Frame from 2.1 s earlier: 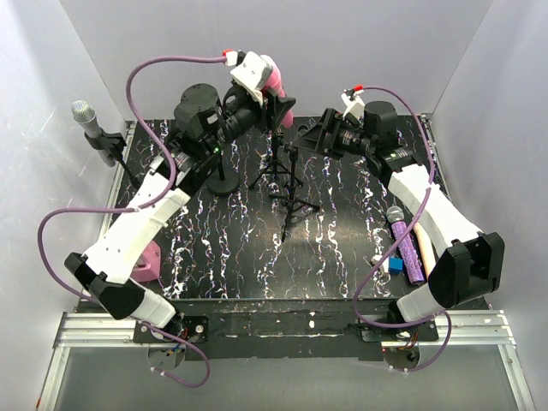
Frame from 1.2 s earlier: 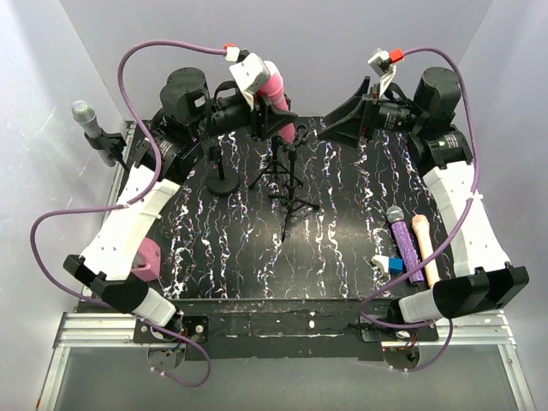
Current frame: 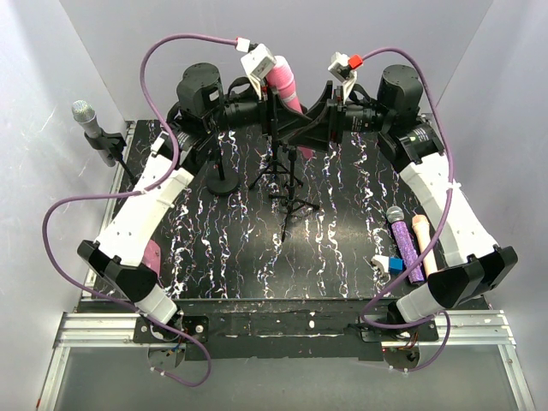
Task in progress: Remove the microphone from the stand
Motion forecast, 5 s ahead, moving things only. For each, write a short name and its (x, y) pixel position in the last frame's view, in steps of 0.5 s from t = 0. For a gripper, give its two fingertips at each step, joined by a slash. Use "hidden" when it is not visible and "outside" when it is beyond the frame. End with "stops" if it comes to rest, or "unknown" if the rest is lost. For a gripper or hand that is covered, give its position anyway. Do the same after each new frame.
pink microphone: (291, 104) (329, 111) (363, 133) (373, 208) (374, 216) (371, 219) stops
robot's left gripper: (308, 111)/(313, 120) (297, 95)/(315, 119) (292, 97)/(312, 123) (292, 97)/(312, 124) (290, 100)/(310, 127) (289, 101)/(309, 128) (280, 117)/(298, 148) (283, 147)/(298, 170) (291, 153)/(304, 167) (297, 152)/(300, 160) (266, 143)/(282, 168)
robot's right gripper: (288, 139)/(290, 126) (299, 130)/(302, 123) (360, 164)/(367, 160) (375, 229)/(383, 226) (376, 231)/(385, 228) (372, 235)/(382, 232) (369, 214)/(385, 210) (350, 193)/(364, 185) (330, 192)/(341, 182) (322, 195)/(330, 186) (300, 191)/(306, 178)

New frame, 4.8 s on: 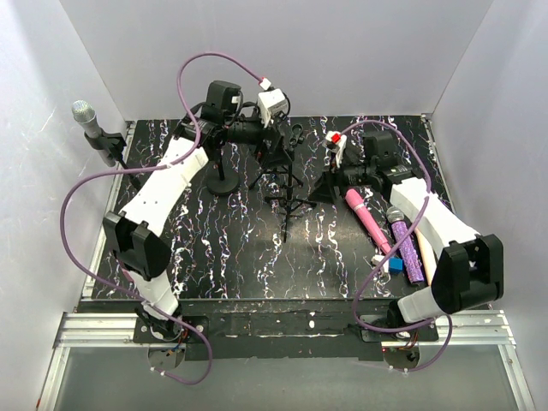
small black tripod stand: (290, 187) (290, 187) (290, 188) (297, 208) (299, 213) (299, 214) (300, 216) (301, 217) (301, 216) stops
robot's left gripper: (280, 140)/(292, 162) (252, 157)/(267, 184) (260, 173)/(271, 194) (271, 205)/(272, 223) (292, 206)/(294, 226) (294, 211)/(295, 216) (296, 213)/(297, 215) (295, 217)/(299, 211) (275, 202)/(283, 216) (292, 208)/(295, 228) (297, 210)/(299, 218)
robot's right gripper: (307, 197)/(313, 185) (287, 180)/(294, 166) (286, 168)/(286, 168) (292, 192)/(292, 192) (294, 196)/(294, 196) (294, 196)/(294, 196) (298, 199)/(298, 199) stops

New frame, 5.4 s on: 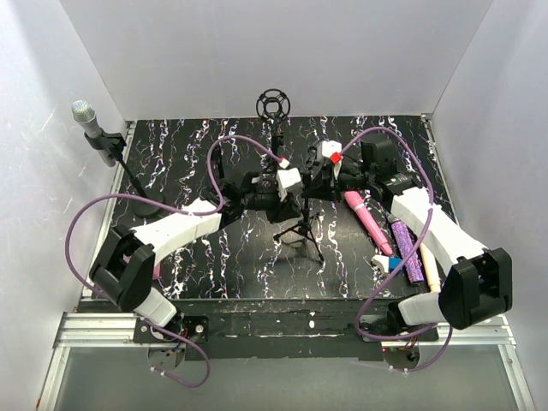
small black tripod stand: (305, 212) (302, 216) (300, 221) (299, 219) (298, 210) (305, 194) (314, 180) (321, 168) stops
robot's left gripper: (298, 209)/(299, 214) (294, 212)/(297, 215) (279, 198)/(290, 207) (271, 170)/(284, 183) (260, 144)/(275, 162) (248, 135)/(266, 155) (182, 103)/(217, 124) (70, 123)/(117, 121) (71, 149)/(110, 138) (97, 152)/(125, 141) (109, 147)/(120, 143)
robot's right gripper: (301, 193)/(301, 193) (300, 197)/(300, 197) (313, 219)/(316, 196) (303, 220)/(307, 203) (297, 197)/(298, 194) (311, 175)/(312, 173) (322, 150)/(326, 146) (331, 157)/(347, 144) (329, 168)/(344, 157) (324, 169)/(338, 156) (324, 176)/(338, 163)

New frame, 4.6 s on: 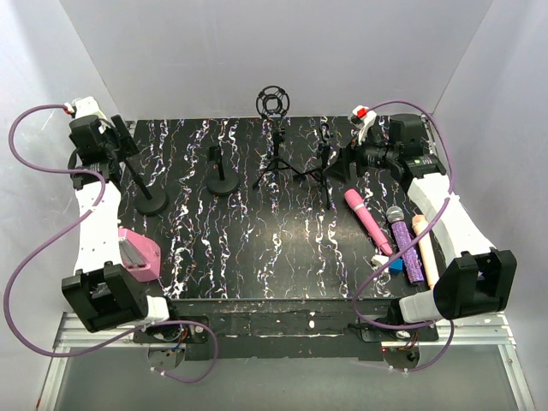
silver microphone: hidden hidden (160, 133) (174, 142) (189, 151) (203, 161) (206, 161) (210, 160) (211, 158) (217, 152) (227, 151)
tall black round-base stand: (136, 176) (137, 176) (186, 189) (194, 196) (201, 202) (209, 209) (210, 209) (212, 209) (217, 206) (228, 197) (238, 196)
robot's left gripper: (103, 151)/(126, 142) (115, 148)/(125, 144) (167, 159)/(176, 160) (194, 177)/(200, 183) (195, 184)/(202, 193) (196, 187)/(202, 195) (190, 182)/(207, 202) (186, 173)/(206, 193) (198, 171)/(208, 181) (205, 169)/(214, 180) (218, 168)/(224, 180)
robot's right gripper: (324, 171)/(337, 158) (324, 177)/(338, 164) (325, 180)/(339, 166) (313, 189)/(322, 170) (230, 146)/(236, 123) (197, 156)/(200, 139) (196, 150)/(200, 137) (200, 152)/(208, 140) (202, 150)/(211, 138) (207, 145)/(217, 133) (221, 147)/(231, 135)

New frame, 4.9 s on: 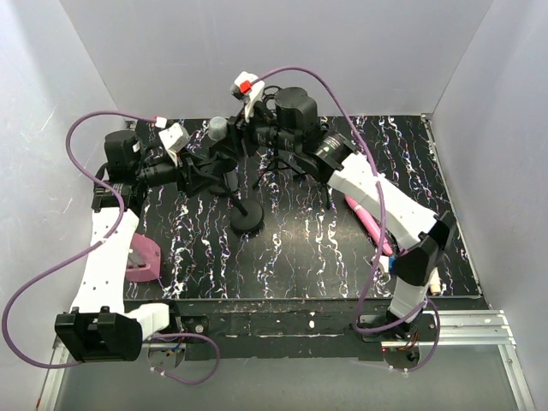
silver microphone: (223, 150) (253, 160) (254, 155) (259, 154) (265, 156) (269, 159) (271, 159) (271, 159) (274, 147) (279, 125) (331, 111)
tall black round-base stand: (234, 194) (262, 208) (262, 206) (264, 206) (267, 207) (268, 209) (269, 209) (270, 209) (270, 209) (270, 208) (280, 207)
robot's left gripper: (212, 166)/(220, 178) (240, 173)/(243, 186) (243, 170)/(246, 182) (247, 168)/(250, 180) (252, 171)/(255, 184) (254, 172)/(257, 188) (260, 169)/(265, 186) (262, 172)/(265, 184) (259, 168)/(266, 188) (261, 173)/(264, 184) (261, 164)/(268, 186)
robot's right gripper: (214, 143)/(224, 130) (242, 152)/(252, 140) (252, 155)/(259, 139) (245, 162)/(251, 147) (263, 159)/(273, 140) (254, 155)/(259, 142) (258, 157)/(263, 143) (258, 155)/(264, 142) (259, 155)/(265, 142) (260, 131)/(267, 117) (316, 90)/(330, 74)

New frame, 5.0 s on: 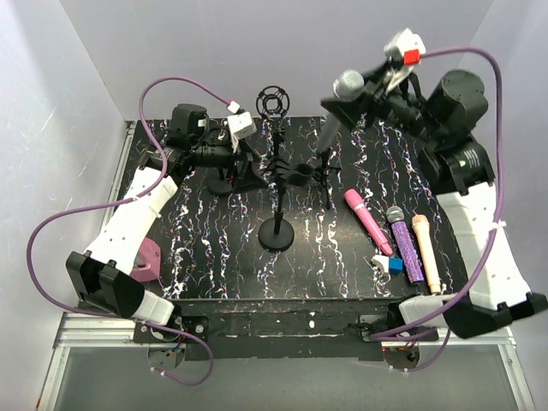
silver microphone: (336, 110) (359, 217) (363, 225) (364, 239) (346, 258) (326, 278) (323, 292) (319, 305) stops
tall black round-base stand: (281, 207) (279, 206) (278, 206) (278, 206) (278, 206) (278, 207) (277, 209) (276, 211) (276, 211) (266, 210) (259, 208)
blue and white block: (388, 264) (388, 264) (388, 264) (392, 271) stops
robot's left gripper: (262, 161)/(269, 184) (267, 145)/(277, 168) (259, 145)/(272, 168) (248, 154)/(262, 182) (250, 161)/(262, 189) (247, 190)/(260, 212) (243, 201)/(256, 222) (262, 214)/(270, 235) (282, 218)/(284, 225) (270, 214)/(273, 219) (251, 201)/(266, 221)
robot's right gripper: (323, 99)/(336, 83) (343, 202)/(354, 193) (340, 208)/(350, 200) (342, 217)/(353, 209) (335, 211)/(348, 197) (297, 176)/(300, 149) (278, 183)/(280, 164) (284, 182)/(284, 173) (285, 183)/(286, 172) (288, 177)/(289, 169) (295, 180)/(298, 173)

